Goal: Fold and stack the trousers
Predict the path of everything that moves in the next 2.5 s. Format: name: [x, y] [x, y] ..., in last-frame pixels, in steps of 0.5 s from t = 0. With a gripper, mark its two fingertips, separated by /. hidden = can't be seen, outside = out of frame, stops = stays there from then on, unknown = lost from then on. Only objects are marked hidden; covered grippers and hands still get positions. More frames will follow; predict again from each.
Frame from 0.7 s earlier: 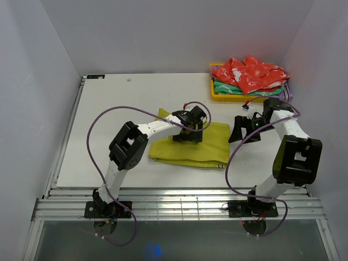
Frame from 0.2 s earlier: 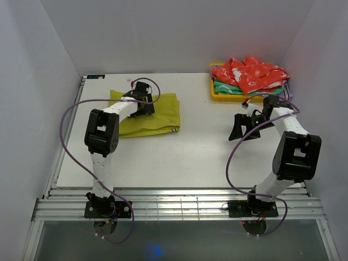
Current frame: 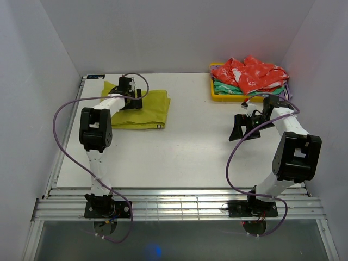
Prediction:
folded yellow-green trousers: [133, 108] [118, 93] [111, 89] [105, 88] [104, 90] [104, 91]
robot's left gripper: [123, 109]/[138, 109] [109, 95]/[123, 94] [103, 90]/[117, 89] [97, 89]/[111, 88] [82, 73]/[99, 73] [96, 107]/[114, 110]
robot's right gripper: [229, 140]/[241, 140] [230, 140]/[241, 140] [230, 140]/[241, 140] [230, 140]/[241, 140] [237, 122]/[249, 118] [237, 138]/[251, 131]

